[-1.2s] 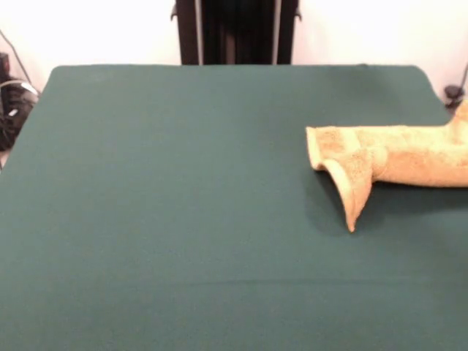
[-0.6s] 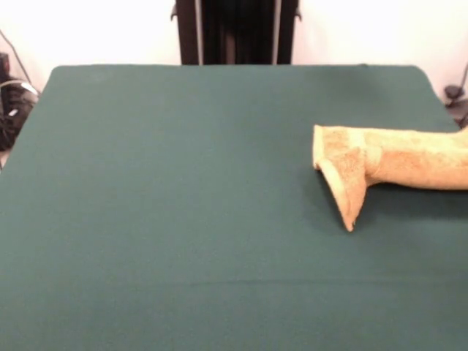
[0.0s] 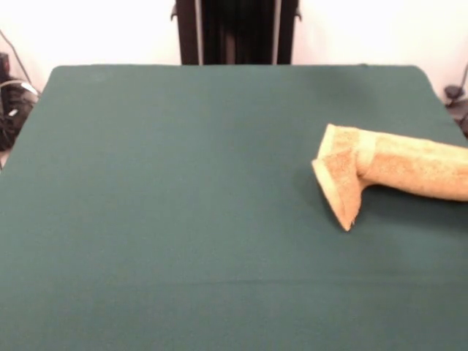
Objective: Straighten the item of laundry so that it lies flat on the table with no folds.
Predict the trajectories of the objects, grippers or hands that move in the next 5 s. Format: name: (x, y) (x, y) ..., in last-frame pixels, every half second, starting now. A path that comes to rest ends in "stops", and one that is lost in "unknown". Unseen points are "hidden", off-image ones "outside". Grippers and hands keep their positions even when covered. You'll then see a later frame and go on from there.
orange towel: (404, 167) (404, 171) (403, 172) (401, 169) (402, 161) (404, 154) (404, 152) (405, 152) (405, 149) (413, 140) (421, 135)

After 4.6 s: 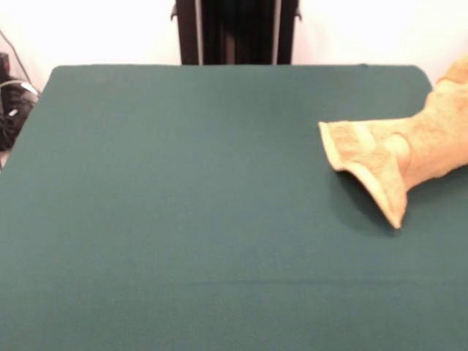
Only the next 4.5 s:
orange towel: (415, 138) (423, 134) (423, 134) (423, 132) (425, 120) (428, 101) (432, 89) (443, 98) (451, 119) (448, 123)

